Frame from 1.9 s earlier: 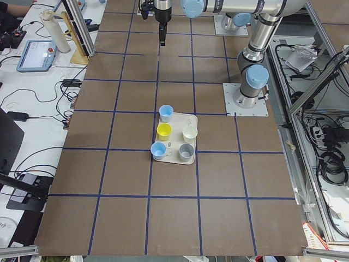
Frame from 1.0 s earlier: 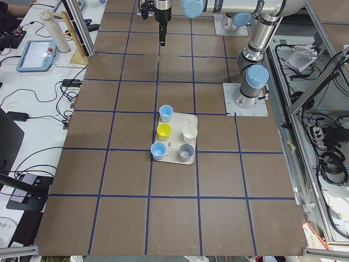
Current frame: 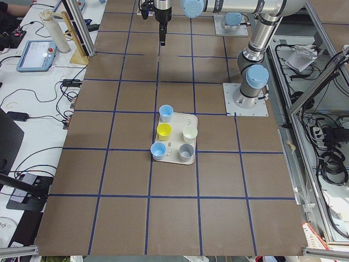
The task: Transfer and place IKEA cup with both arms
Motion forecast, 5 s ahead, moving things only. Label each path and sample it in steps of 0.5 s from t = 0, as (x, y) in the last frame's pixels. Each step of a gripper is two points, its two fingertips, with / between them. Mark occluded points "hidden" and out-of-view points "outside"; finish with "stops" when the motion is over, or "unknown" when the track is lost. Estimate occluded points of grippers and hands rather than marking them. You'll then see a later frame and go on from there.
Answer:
robot's left gripper: (163, 46)/(164, 34) (163, 46)/(164, 34) (163, 45)/(164, 34) (162, 46)/(163, 34) (162, 45)/(163, 34) (162, 45)/(164, 33) (161, 44)/(163, 33) (162, 44)/(164, 32) (161, 39)/(162, 26) (161, 38)/(160, 22) (164, 41)/(160, 24)

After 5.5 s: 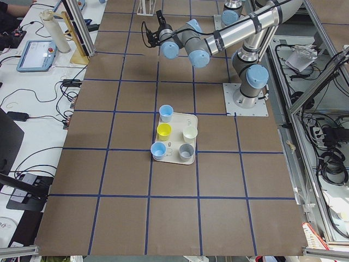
pink plastic cup: hidden hidden hidden hidden hidden hidden hidden hidden hidden (171, 1) (174, 21)
robot's left gripper: (165, 28)/(159, 13) (170, 15)/(164, 1) (170, 11)/outside (173, 8)/outside (172, 7)/outside (172, 5)/outside outside outside outside outside (173, 23)/(173, 23)

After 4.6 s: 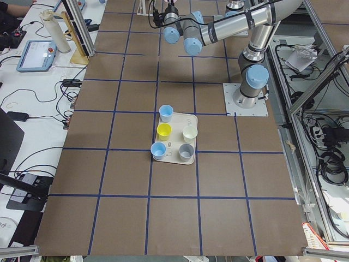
pink plastic cup: (171, 1) (175, 24) (178, 47) (181, 70) (188, 93) (189, 104) (189, 113) (188, 116) stops
robot's left gripper: (171, 1)/(171, 0) (173, 27)/(173, 26) (177, 55)/(177, 55) (180, 77)/(180, 76) (186, 98)/(186, 98) (188, 116)/(188, 115) (187, 121)/(187, 120) (187, 121)/(187, 121) (187, 123)/(188, 120) (185, 124)/(189, 115) (177, 110)/(182, 97)
robot's right gripper: outside outside outside outside (166, 1)/outside outside stops

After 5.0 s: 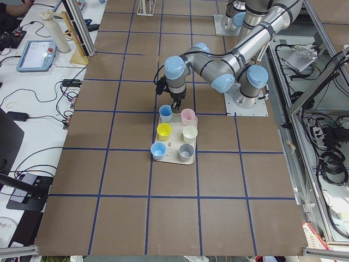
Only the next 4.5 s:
robot's left gripper: (178, 112)/(182, 99) (171, 76)/(174, 63) (172, 50)/(172, 39) (169, 41)/(169, 30) (158, 39)/(158, 28) (157, 41)/(158, 30) stops

